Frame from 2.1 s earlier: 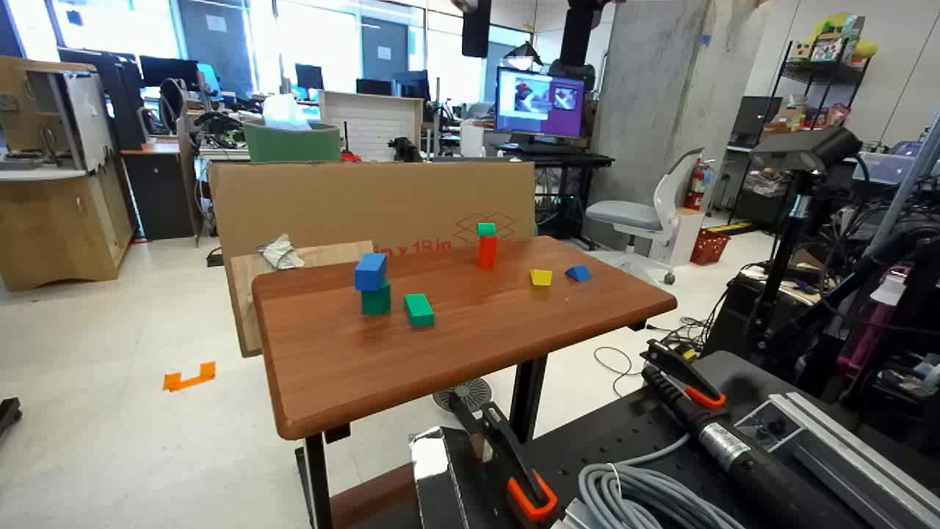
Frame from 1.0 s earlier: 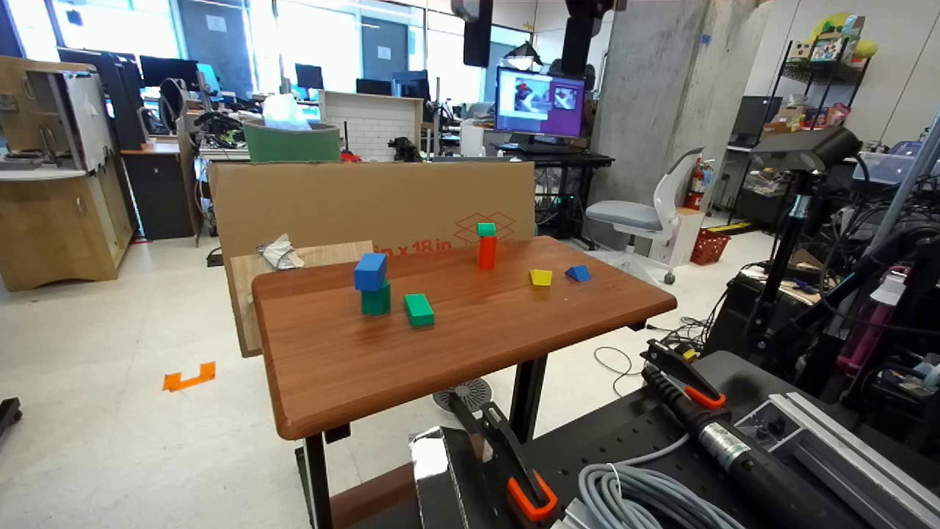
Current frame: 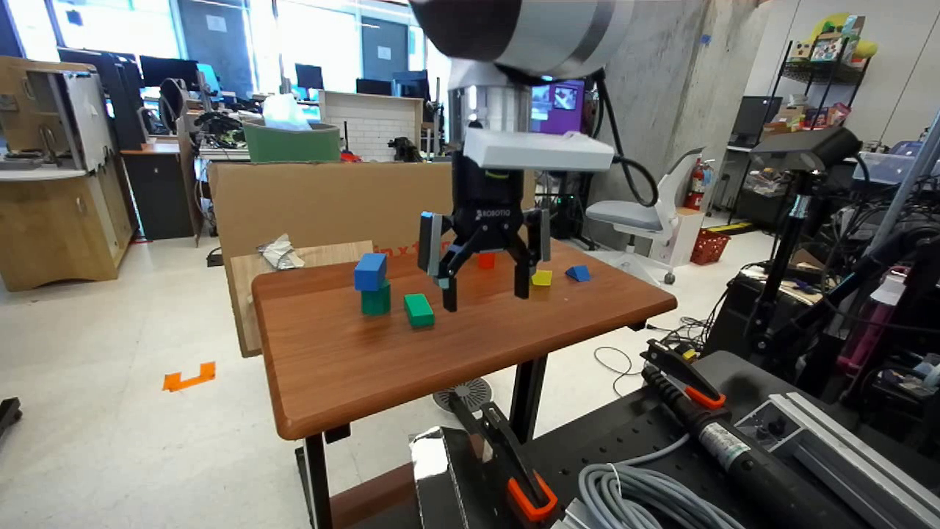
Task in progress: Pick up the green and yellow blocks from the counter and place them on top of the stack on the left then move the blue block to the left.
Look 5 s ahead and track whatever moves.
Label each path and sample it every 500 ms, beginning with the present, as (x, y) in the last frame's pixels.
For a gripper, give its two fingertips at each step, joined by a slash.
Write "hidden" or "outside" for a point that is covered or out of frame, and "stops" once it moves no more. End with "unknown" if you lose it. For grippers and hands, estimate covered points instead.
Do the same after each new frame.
green rectangular block: (419, 310) (419, 310) (419, 310) (422, 310) (429, 307) (432, 302) (429, 270) (411, 232) (389, 227) (372, 225) (371, 239)
gripper: (520, 297)/(455, 309) (492, 316)/(432, 329) (472, 299)/(413, 310) (461, 309)/(408, 323) (442, 313)/(418, 320) (446, 313)/(422, 319) (442, 281)/(415, 284) (420, 241)/(391, 241) (387, 226)/(357, 224) (386, 238)/(356, 236) (384, 254)/(355, 253)

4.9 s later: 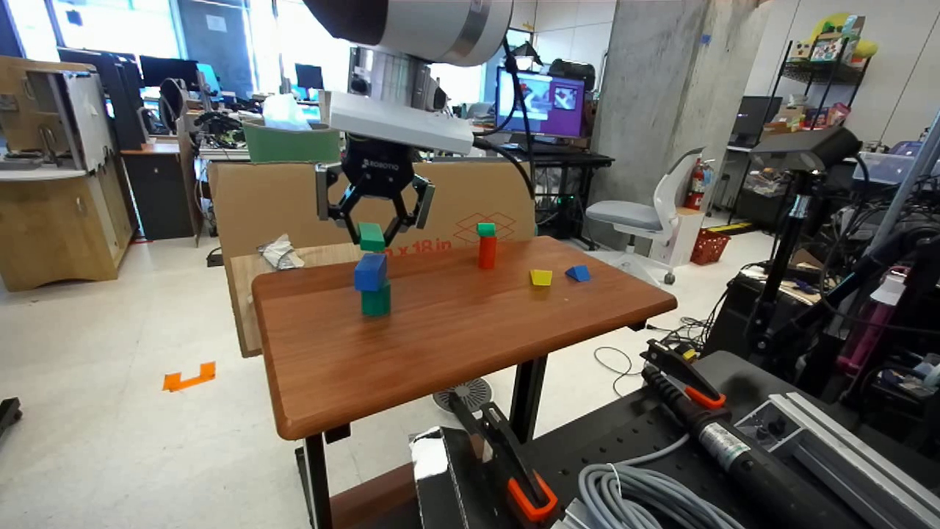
gripper: (385, 249)/(356, 248) (385, 257)/(356, 257) (397, 256)/(348, 255) (411, 242)/(343, 240) (480, 212)/(417, 205) (545, 208)/(490, 199) (558, 234)/(506, 226) (566, 254)/(516, 248) (577, 268)/(527, 263) (565, 278)/(522, 274) (547, 277)/(529, 275)

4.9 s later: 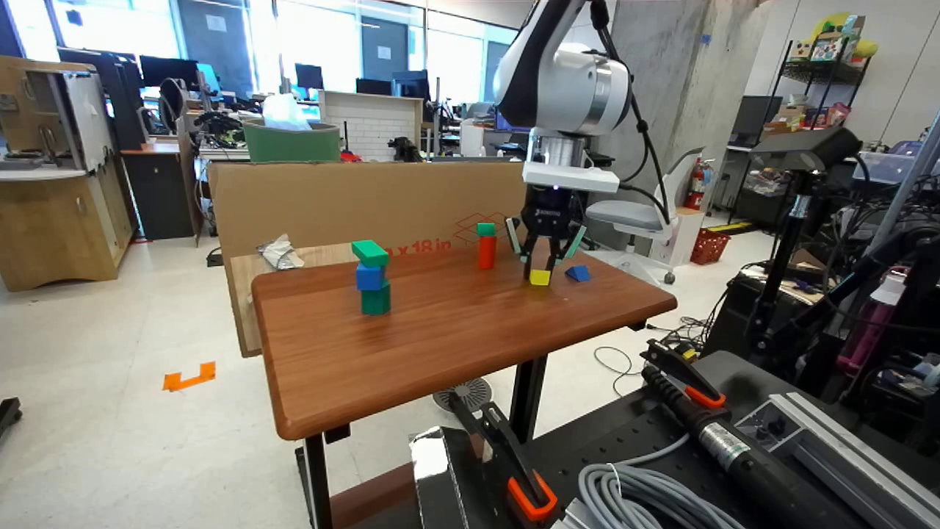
yellow block: (539, 276) (543, 258) (504, 236) (457, 223) (407, 231) (379, 240) (367, 242) stops
gripper: (548, 279)/(528, 277) (550, 261)/(532, 260) (526, 226)/(508, 224) (460, 224)/(439, 223) (415, 230)/(392, 230) (388, 239)/(365, 240) (384, 239)/(341, 242) (406, 201)/(338, 202) (488, 168)/(423, 161) (571, 189)/(515, 179) (606, 224)/(553, 218)

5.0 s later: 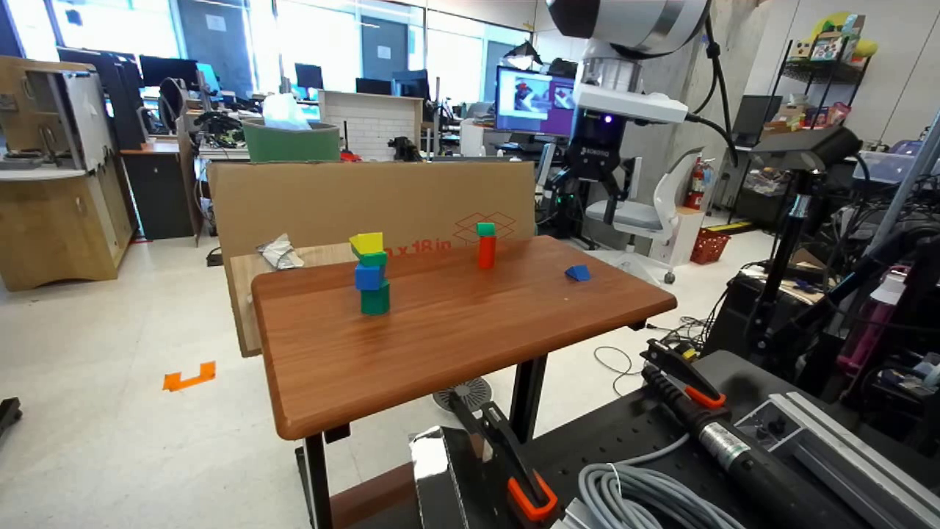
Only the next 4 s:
blue triangular block: (577, 273) (577, 273) (577, 273) (578, 273) (574, 273) (558, 273) (532, 273) (499, 292) (476, 306)
gripper: (606, 224)/(553, 218) (624, 239)/(575, 240) (611, 265)/(569, 273) (588, 269)/(562, 276) (577, 270)/(562, 274) (562, 272)/(545, 273) (534, 269)/(516, 271) (496, 291)/(476, 294) (480, 301)/(459, 306)

